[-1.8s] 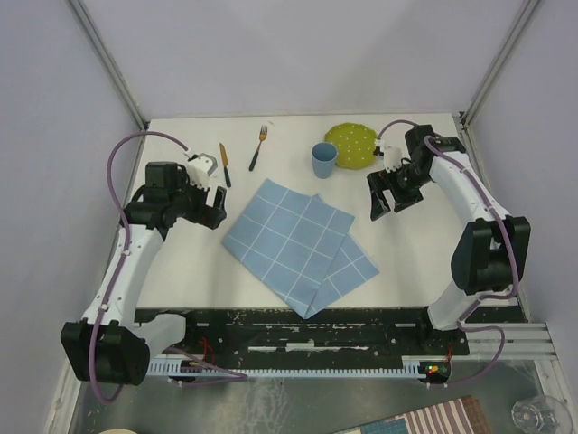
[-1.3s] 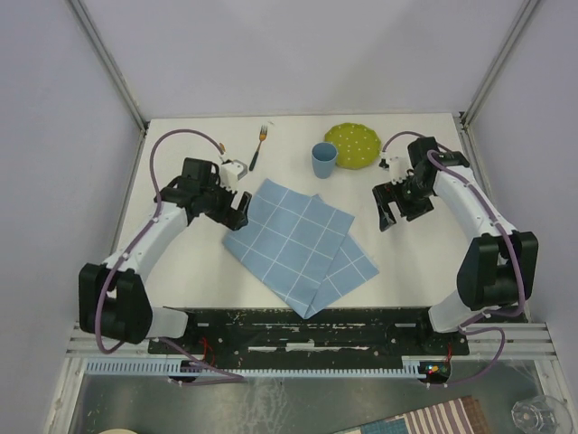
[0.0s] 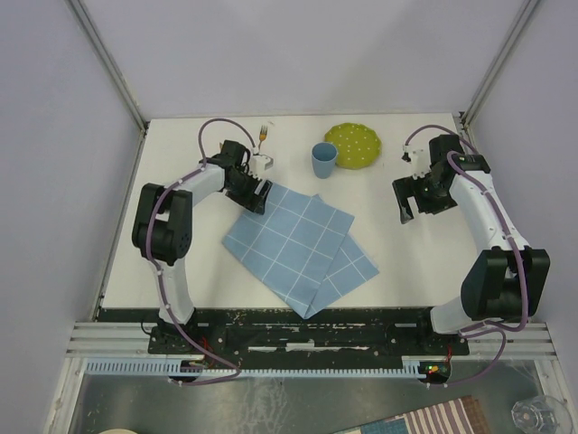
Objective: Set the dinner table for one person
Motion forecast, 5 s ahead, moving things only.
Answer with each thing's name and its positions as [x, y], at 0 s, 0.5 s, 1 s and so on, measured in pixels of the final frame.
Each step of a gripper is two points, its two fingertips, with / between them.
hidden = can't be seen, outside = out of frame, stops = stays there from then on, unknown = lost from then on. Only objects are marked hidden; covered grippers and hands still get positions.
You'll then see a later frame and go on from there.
blue checked cloth: [298, 248] [300, 250] [289, 234] [276, 207] [269, 172] [239, 157] [244, 179] [230, 201] [259, 225] [296, 244] [323, 255]
robot's left gripper: [247, 202]/[263, 213] [257, 207]/[257, 207] [252, 196]/[252, 196] [242, 162]/[242, 162] [221, 130]/[221, 130] [206, 87]/[206, 87] [208, 84]/[208, 84] [200, 98]/[200, 98] [247, 146]/[247, 146] [327, 155]/[327, 155] [381, 160]/[381, 160]
robot's right gripper: [403, 221]/[431, 213] [407, 224]/[435, 216] [408, 224]/[436, 217] [406, 218]/[435, 211] [407, 219]/[435, 212] [409, 220]/[438, 214] [416, 225]/[446, 221] [422, 229]/[453, 226] [427, 227]/[459, 225] stops

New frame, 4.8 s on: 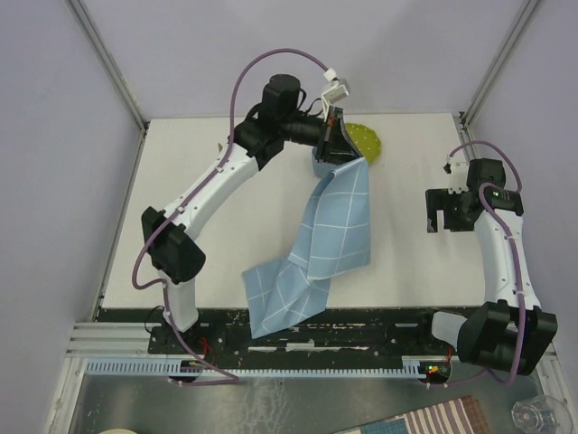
blue checked cloth: [318, 252] [330, 259] [336, 261] [341, 262] stops
robot's left gripper: [364, 162]/[364, 162] [382, 169]/[382, 169] [395, 172]/[405, 193] [381, 159]/[396, 180] [288, 155]/[308, 173] [250, 162]/[272, 179] [241, 163]/[264, 181] [239, 163]/[262, 180] stops
robot's right gripper: [429, 229]/[462, 228] [431, 225]/[463, 224] [433, 222]/[466, 222] [436, 204]/[470, 204] [411, 214]/[438, 214] [373, 189]/[397, 184] [375, 196]/[398, 190] [377, 200]/[398, 194] [385, 197]/[394, 193] [367, 195]/[390, 186] [368, 198]/[389, 189]

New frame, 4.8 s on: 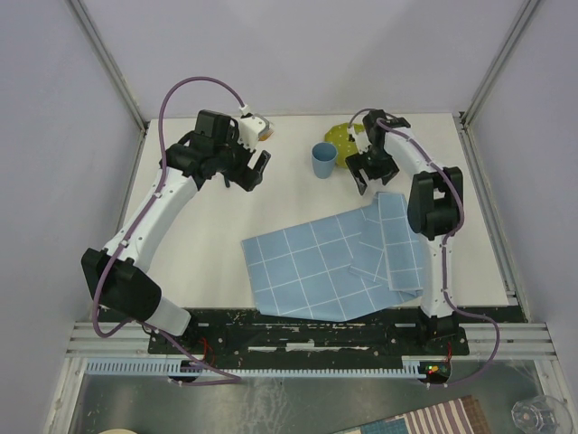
blue checked cloth: [341, 262] [341, 262] [341, 262] [341, 262] [341, 262] [341, 262] [341, 262] [341, 262] [342, 263] [342, 263] [353, 248]
robot's right gripper: [363, 193]/[384, 184] [373, 202]/[391, 194] [380, 197]/[397, 187] [386, 198]/[403, 188] [378, 198]/[396, 189] [386, 198]/[387, 197] [380, 201]/[396, 192] [375, 193]/[390, 186] [379, 202]/[390, 196] [387, 198]/[387, 198] [408, 170]/[408, 170]

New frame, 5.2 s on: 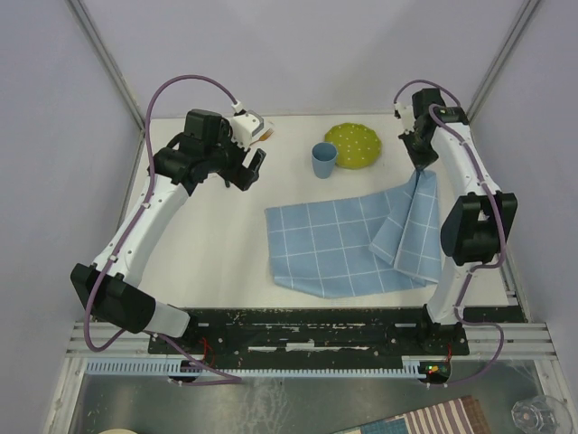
blue checked cloth: [358, 241] [363, 240] [370, 239] [380, 237] [380, 237] [380, 237] [380, 237] [380, 237] [380, 237] [381, 237] [388, 239]
robot's left gripper: [234, 158]/[257, 176] [235, 155]/[258, 174] [236, 157]/[258, 176] [236, 156]/[258, 175] [244, 159]/[264, 178] [265, 180]/[282, 197] [273, 199]/[291, 213] [292, 215]/[310, 222] [293, 219]/[311, 223] [294, 221]/[311, 227] [305, 224]/[314, 228]
robot's right gripper: [423, 168]/[423, 168] [443, 177]/[443, 177] [460, 181]/[460, 181] [483, 188]/[485, 187] [462, 190]/[475, 187] [451, 209]/[464, 208] [454, 209]/[467, 207] [461, 208]/[474, 206] [467, 211]/[481, 209] [468, 212]/[482, 209] [471, 214]/[486, 212]

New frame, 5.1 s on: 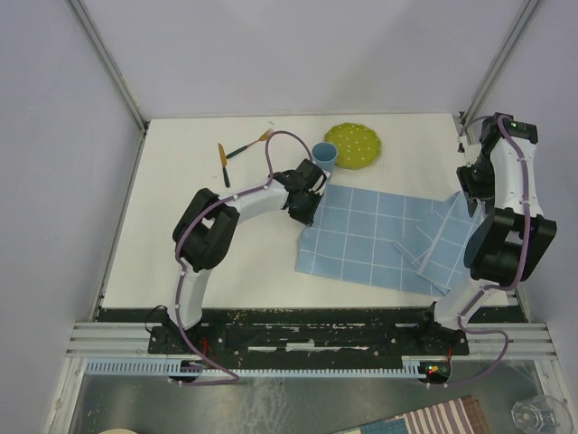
blue checked cloth: [388, 240] [384, 242] [365, 244] [346, 245] [315, 245] [305, 243] [305, 242] [305, 241] [307, 241] [322, 234] [337, 229]
robot's left gripper: [309, 226]/[311, 226] [302, 230]/[302, 230] [285, 207]/[285, 207] [278, 210]/[278, 210] [226, 223]/[226, 223] [224, 213]/[230, 216] [217, 187]/[227, 191] [201, 181]/[212, 184] [194, 180]/[205, 184] [195, 181]/[205, 184] [202, 181]/[211, 184]
robot's right gripper: [472, 215]/[487, 213] [473, 217]/[487, 214] [466, 216]/[480, 214] [464, 211]/[477, 210] [464, 212]/[477, 211] [433, 214]/[448, 211] [394, 213]/[406, 211] [375, 197]/[385, 194] [380, 202]/[380, 202] [398, 181]/[398, 181] [409, 176]/[409, 176]

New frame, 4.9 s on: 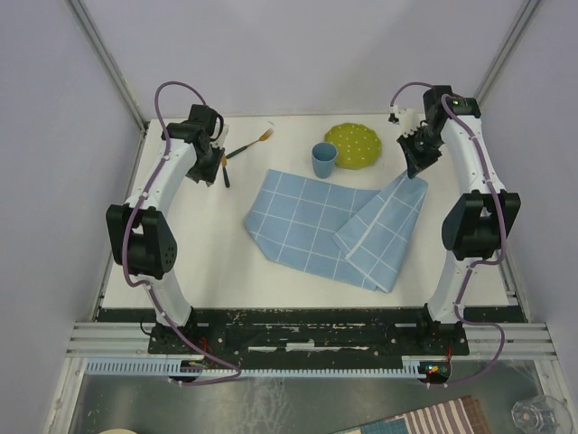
blue checked cloth: [336, 229] [339, 229] [351, 230] stops
robot's left gripper: [199, 181]/[208, 184] [204, 181]/[213, 184] [212, 166]/[221, 168] [218, 160]/[227, 163] [275, 182]/[283, 189] [330, 221]/[338, 226] [357, 232]/[364, 237] [349, 233]/[357, 237] [350, 231]/[358, 236] [357, 235]/[365, 240] [363, 240]/[363, 240]
robot's right gripper: [409, 176]/[409, 176] [419, 178]/[419, 178] [450, 190]/[464, 182] [417, 198]/[431, 190] [405, 208]/[418, 202] [468, 208]/[486, 206] [474, 226]/[493, 224] [472, 227]/[491, 225] [469, 229]/[487, 227] [470, 235]/[488, 233] [472, 234]/[491, 232]

